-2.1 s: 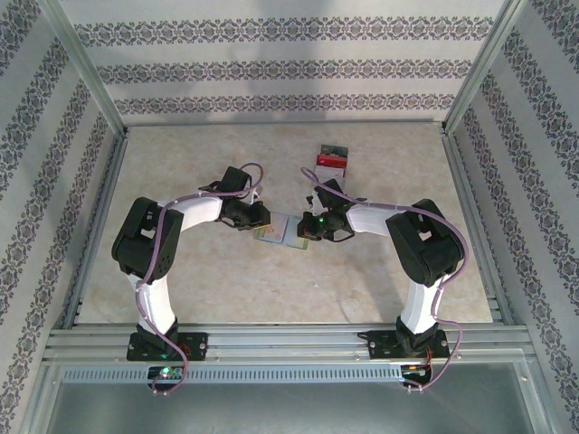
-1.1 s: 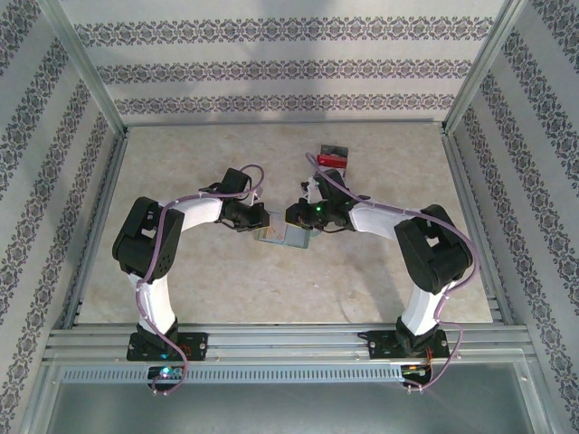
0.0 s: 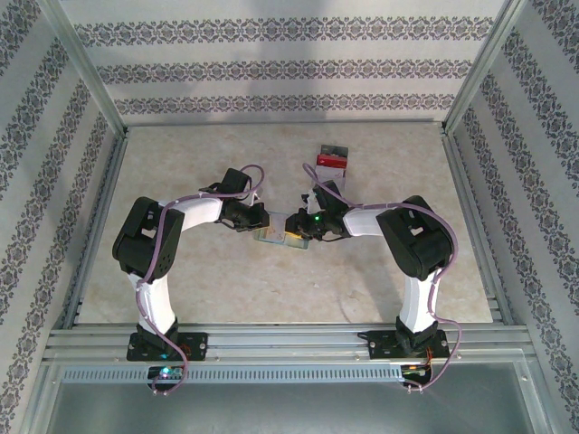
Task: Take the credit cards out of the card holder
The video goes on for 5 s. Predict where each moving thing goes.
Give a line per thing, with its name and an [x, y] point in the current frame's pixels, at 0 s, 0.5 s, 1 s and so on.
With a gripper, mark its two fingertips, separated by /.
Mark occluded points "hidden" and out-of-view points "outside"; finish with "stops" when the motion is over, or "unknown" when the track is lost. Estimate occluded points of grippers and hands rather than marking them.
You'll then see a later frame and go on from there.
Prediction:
pale pink card: [276, 228] [277, 228] [277, 228] [278, 228] [278, 228] [278, 228] [280, 228] [285, 229] [296, 225] [304, 211] [303, 207]
robot's left gripper: [266, 226]/[268, 225] [266, 225]/[268, 225] [266, 226]/[268, 225] [266, 225]/[268, 225] [266, 225]/[268, 225] [266, 225]/[268, 225] [266, 225]/[268, 225] [266, 225]/[269, 224] [261, 202]/[271, 200] [249, 179]/[261, 182] [257, 172]/[266, 194]
robot's right gripper: [284, 230]/[288, 232] [283, 230]/[286, 232] [284, 230]/[286, 231] [285, 231]/[285, 231] [285, 229]/[288, 232] [284, 229]/[287, 231] [285, 230]/[286, 231] [294, 233]/[294, 233] [304, 227]/[304, 227] [312, 213]/[312, 213] [317, 203]/[317, 203]

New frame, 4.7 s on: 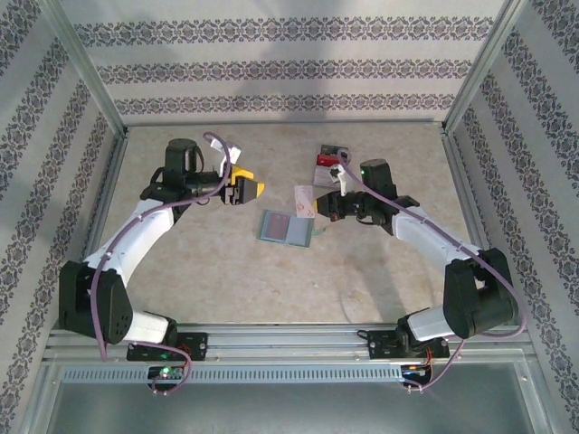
pale pink card: [304, 202] [303, 210] [295, 209] [294, 208] [294, 208] [296, 207] [304, 198] [321, 169] [326, 171] stops
robot's left gripper: [253, 176]/[263, 186] [267, 174]/[273, 199] [286, 188]/[287, 212] [289, 205]/[289, 205] [289, 204]/[289, 204] [289, 203]/[289, 204] [276, 192]/[281, 216] [231, 190]/[255, 214] [204, 192]/[235, 210] stops
robot's right gripper: [313, 205]/[313, 205] [313, 211]/[313, 211] [305, 210]/[305, 210] [303, 212]/[304, 208] [300, 214]/[304, 202] [297, 207]/[297, 207] [311, 197]/[311, 197] [328, 172]/[328, 171] stops

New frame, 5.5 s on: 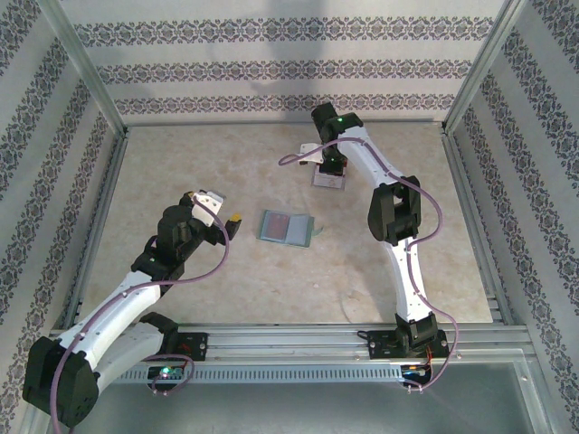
teal card holder: [286, 229] [286, 229] [286, 229] [286, 229] [286, 229] [286, 229] [286, 229] [288, 228] [292, 227] [298, 226] [299, 226]
red card: [278, 226] [278, 226] [278, 226] [278, 226] [278, 226] [278, 226] [278, 226] [279, 226] [284, 225] [291, 222] [299, 222]
robot's left gripper: [205, 196]/[235, 214] [205, 196]/[236, 213] [206, 195]/[236, 212] [212, 194]/[243, 204] [239, 213]/[258, 213] [260, 229]/[270, 227] [264, 227]/[272, 225] [267, 228]/[273, 226] [271, 227]/[277, 225] [284, 221]/[290, 220] [298, 221]/[304, 220]
robot's right gripper: [331, 169]/[331, 169] [330, 171]/[330, 170] [329, 170]/[330, 165] [335, 148]/[343, 137] [345, 188]/[375, 180] [343, 202]/[370, 209] [341, 200]/[368, 208] [343, 200]/[369, 208] [342, 201]/[369, 209] [342, 201]/[369, 209] [330, 208]/[344, 215]

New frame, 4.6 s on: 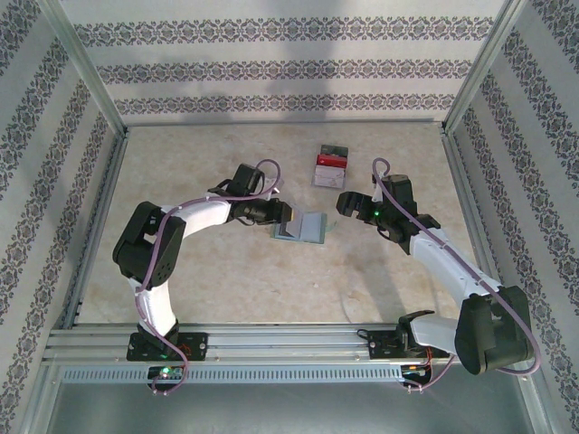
robot's left gripper: [287, 219]/[293, 219] [299, 222]/[305, 222] [299, 222]/[305, 222] [295, 224]/[302, 223] [287, 222]/[294, 221] [288, 221]/[291, 220] [289, 222]/[291, 222] [293, 223]/[294, 223] [294, 224]/[295, 223] [293, 224]/[295, 224] [289, 221]/[294, 220]
robot's right gripper: [342, 201]/[368, 209] [327, 208]/[338, 214] [307, 205]/[316, 213] [309, 210]/[314, 215] [314, 223]/[316, 225] [313, 222]/[316, 224] [311, 217]/[315, 220] [309, 217]/[313, 220] [301, 212]/[302, 214] [299, 220]/[301, 221] [301, 221]/[302, 222]

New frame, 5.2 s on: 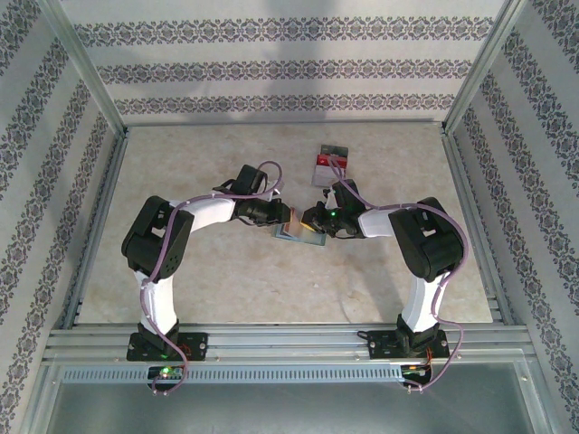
robot's right gripper: [301, 221]/[302, 222] [303, 223]/[304, 224] [315, 219]/[319, 222] [310, 211]/[317, 215] [304, 207]/[306, 208] [304, 211]/[305, 212] [315, 220]/[316, 221] [320, 223]/[321, 223] stops

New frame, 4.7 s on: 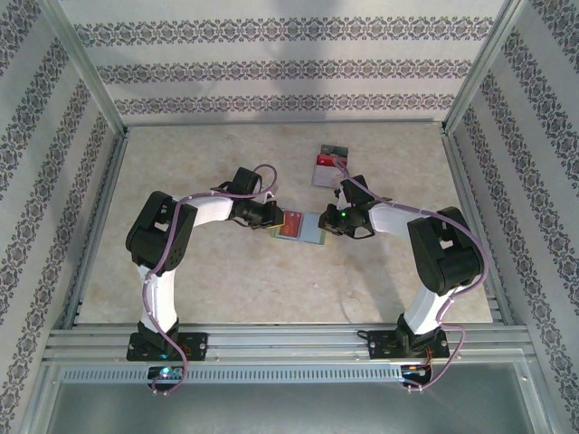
red card: [290, 223] [290, 223] [290, 223] [290, 223] [290, 223] [290, 223] [290, 223] [290, 223] [291, 224] [296, 223] [303, 220]
robot's right gripper: [320, 226]/[322, 227] [323, 219]/[326, 220] [298, 208]/[304, 211] [295, 217]/[301, 220] [297, 223]/[302, 226] [295, 223]/[300, 226] [296, 223]/[300, 226] [297, 223]/[299, 225] [300, 224]/[300, 224] [305, 226]/[305, 226] [310, 226]/[310, 226]

